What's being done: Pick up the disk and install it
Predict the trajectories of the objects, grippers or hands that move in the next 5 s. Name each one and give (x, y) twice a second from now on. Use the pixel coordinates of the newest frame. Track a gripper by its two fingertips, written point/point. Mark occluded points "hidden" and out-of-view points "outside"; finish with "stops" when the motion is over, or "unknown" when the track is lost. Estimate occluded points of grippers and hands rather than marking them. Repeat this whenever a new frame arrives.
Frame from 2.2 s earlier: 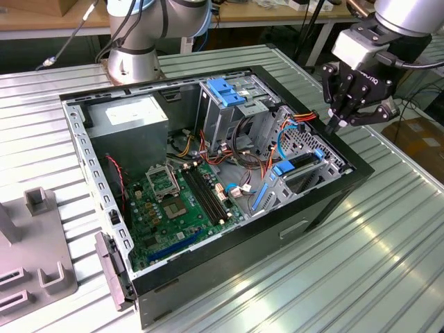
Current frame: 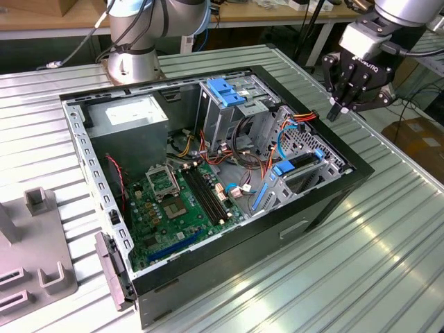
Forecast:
gripper: (334, 115)/(334, 115) (334, 114)/(334, 114) (333, 113)/(334, 113) (333, 113)/(334, 113) (332, 113)/(332, 113) (330, 112)/(334, 114) (330, 111)/(334, 114) (328, 110)/(336, 114) (328, 111)/(336, 114) (327, 110)/(335, 114) (324, 108)/(332, 111)

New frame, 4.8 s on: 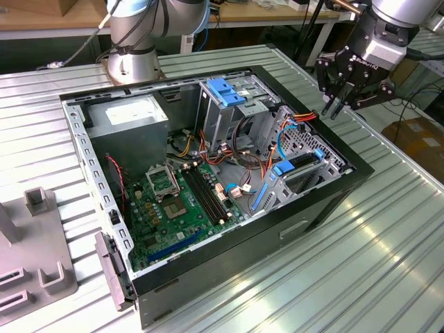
gripper: (325, 109)/(333, 112) (323, 107)/(331, 111) (323, 108)/(331, 111) (323, 109)/(330, 111) (321, 110)/(329, 112) (320, 110)/(328, 112) (318, 107)/(325, 109) (315, 105)/(322, 107) (314, 107)/(321, 108) stops

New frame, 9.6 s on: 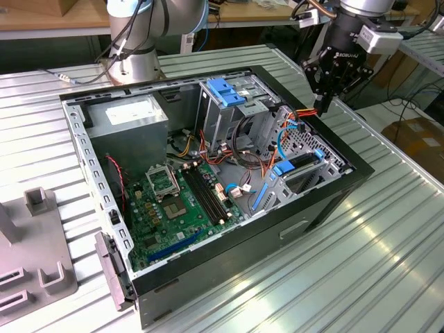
black SATA power connector with colored wires: (318, 111) (318, 111) (318, 111) (317, 113) (317, 114) (312, 115) (310, 116) (309, 117) (308, 118) stops
gripper: (318, 106)/(321, 106) (318, 106)/(321, 106) (318, 107)/(321, 107) (318, 108)/(321, 108) (317, 109)/(320, 109) (313, 111)/(316, 111) (310, 112)/(313, 113) (310, 113)/(313, 113) stops

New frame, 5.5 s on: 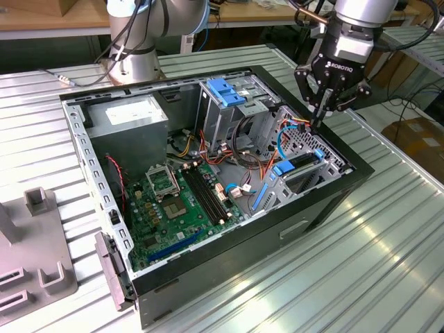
black SATA power connector with colored wires: (312, 124) (312, 125) (311, 126) (310, 126) (309, 127) (308, 128) (308, 129) (308, 129) (307, 131) stops
gripper: (313, 120)/(317, 121) (313, 121)/(317, 122) (313, 121)/(316, 123) (312, 122)/(315, 124) (311, 124)/(315, 125) (311, 124)/(314, 126) (312, 127)/(315, 129) (312, 127)/(315, 128) (311, 128)/(314, 129) stops

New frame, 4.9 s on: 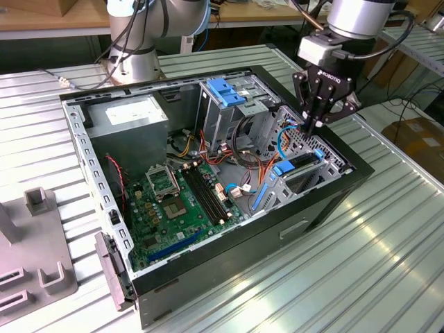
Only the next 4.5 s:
black SATA power connector with colored wires: (305, 133) (306, 136) (307, 139) (307, 143) (306, 145) (306, 147) (307, 149) stops
gripper: (310, 129)/(312, 131) (310, 131)/(313, 133) (310, 135)/(313, 137) (312, 139)/(314, 141) (311, 140)/(314, 142) (310, 142)/(313, 144) (312, 145)/(315, 147) stops

